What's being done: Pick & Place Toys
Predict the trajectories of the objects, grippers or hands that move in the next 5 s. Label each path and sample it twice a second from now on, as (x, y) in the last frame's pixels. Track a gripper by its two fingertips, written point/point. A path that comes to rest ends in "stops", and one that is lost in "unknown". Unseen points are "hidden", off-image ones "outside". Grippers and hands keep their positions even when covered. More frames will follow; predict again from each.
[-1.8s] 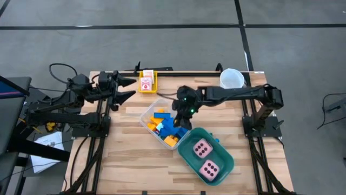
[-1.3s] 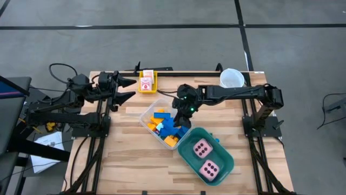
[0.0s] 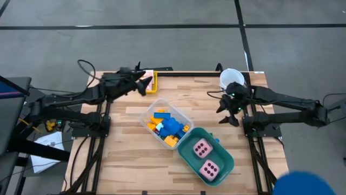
blue block: (215, 142) (215, 142) (215, 142) (213, 138) (210, 129) (211, 122) (211, 123) (212, 124) (214, 125) (210, 121) (180, 106)
small green block: (210, 135) hidden hidden hidden (205, 123) (202, 116) (202, 116) hidden hidden (202, 116) (202, 116)
green tray with two pink dice: (205, 157) (205, 157) (205, 157) (205, 159) (205, 164) stops
robot's left gripper: (146, 72)/(152, 77) (148, 74)/(154, 76) (147, 75)/(153, 76) (149, 75)/(154, 77) (150, 72)/(153, 75) (145, 70)/(148, 73) (148, 75)/(150, 81) (149, 79)/(151, 86) (149, 79)/(151, 86) (149, 78)/(150, 85) (144, 76)/(144, 85)
robot's right gripper: (218, 123)/(216, 113) (217, 132)/(216, 125) (214, 137)/(219, 131) (213, 143)/(218, 137) (210, 129)/(217, 125) (207, 120)/(214, 117) (206, 122)/(214, 119) (207, 126)/(215, 121) (212, 125)/(216, 123) (207, 119)/(212, 117) (176, 105)/(178, 102)

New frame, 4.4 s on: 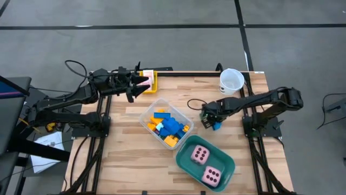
blue block: (216, 125) (186, 109) (179, 115) (178, 126) (181, 128) stops
small green block: (202, 116) (202, 116) (202, 116) (202, 116) (202, 116) (202, 116) (202, 116) (202, 116) hidden (179, 106) hidden
robot's left gripper: (149, 78)/(150, 85) (146, 77)/(146, 85) (137, 74)/(137, 84) (137, 75)/(137, 84) (137, 74)/(137, 84) (140, 75)/(140, 85) (142, 75)/(143, 85) (142, 75)/(143, 85) (142, 75)/(143, 84) (142, 75)/(143, 85) (135, 77)/(134, 87)
robot's right gripper: (211, 123)/(215, 120) (182, 103)/(185, 100) (167, 121)/(169, 117) (166, 121)/(169, 116) (188, 110)/(199, 103) (198, 115)/(208, 112) (199, 118)/(208, 115) (200, 117)/(208, 115) (202, 116)/(206, 115) (187, 98)/(189, 97) (169, 121)/(172, 118)

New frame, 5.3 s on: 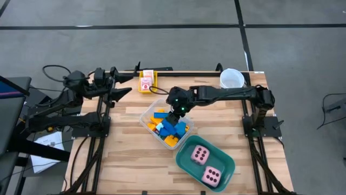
robot's left gripper: (134, 77)/(132, 88) (135, 78)/(133, 89) (135, 78)/(134, 89) (135, 79)/(134, 89) (136, 79)/(134, 89) (136, 79)/(134, 89) (135, 78)/(134, 89) (134, 88)/(134, 95) (130, 105)/(130, 105) (129, 109)/(129, 109) (135, 111)/(135, 111)
robot's right gripper: (168, 122)/(170, 119) (178, 124)/(186, 116) (199, 144)/(202, 142) (194, 144)/(194, 144) (193, 139)/(193, 139) (195, 135)/(195, 135) (196, 132)/(196, 132) (207, 109)/(207, 109) (217, 96)/(217, 96) (217, 103)/(217, 103) (219, 101)/(219, 101)

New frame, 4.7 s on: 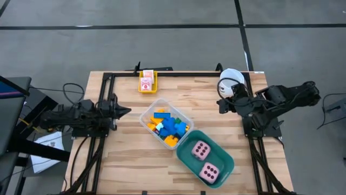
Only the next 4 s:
robot's left gripper: (131, 110)/(131, 110) (135, 109)/(135, 109) (137, 110)/(137, 110) (139, 112)/(139, 112) stops
robot's right gripper: (217, 102)/(217, 102) (219, 101)/(219, 101) (190, 90)/(190, 90) (199, 100)/(199, 100) (220, 113)/(220, 113) (219, 115)/(219, 115) stops

